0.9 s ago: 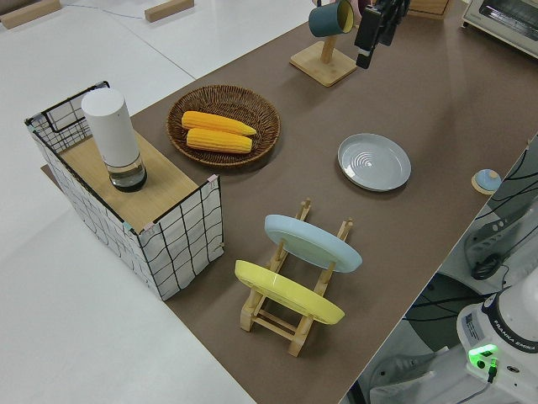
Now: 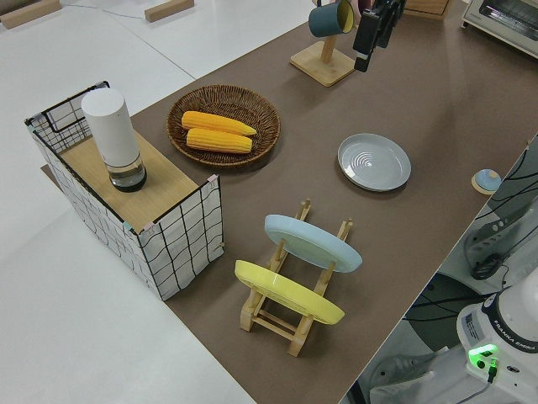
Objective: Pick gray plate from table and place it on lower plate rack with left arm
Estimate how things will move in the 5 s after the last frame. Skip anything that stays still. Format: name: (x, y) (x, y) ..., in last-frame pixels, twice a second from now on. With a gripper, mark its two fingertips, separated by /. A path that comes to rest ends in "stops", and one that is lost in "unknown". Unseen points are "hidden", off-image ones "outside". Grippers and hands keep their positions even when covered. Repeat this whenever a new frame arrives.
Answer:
gray plate: (374, 162) (374, 162) (374, 162) (374, 162) (374, 162) (374, 162) (374, 162) (374, 162) (367, 155) (357, 151) (351, 158)
robot gripper: (361, 70)/(382, 46) (355, 92)/(376, 69) (349, 115)/(369, 91) (346, 137)/(364, 114) (346, 160)/(362, 139) (347, 184)/(361, 164) (349, 192)/(359, 176) (353, 186)/(356, 179) (351, 173)/(353, 169) (348, 162)/(349, 158) (344, 161)/(345, 157)

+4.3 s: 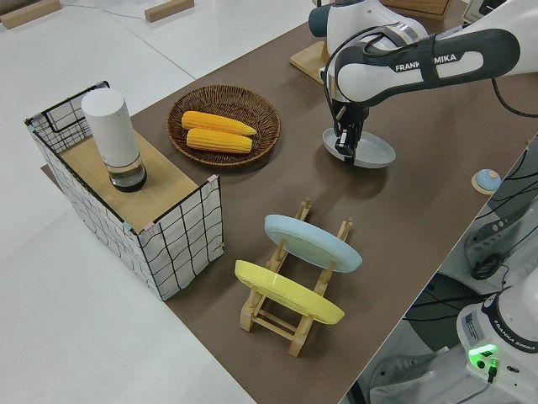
gray plate: (359, 148) (353, 155) (347, 163) (341, 170) (335, 185) (330, 199) (331, 205) stops
robot gripper: (349, 162)/(351, 158) (345, 162)/(347, 157) (341, 161)/(343, 157) (337, 161)/(338, 156) (331, 172)/(333, 168) (326, 184)/(327, 179) (325, 184)/(331, 185) (324, 179)/(334, 183) (328, 142)/(341, 140) (334, 88)/(351, 77) (338, 54)/(362, 37)

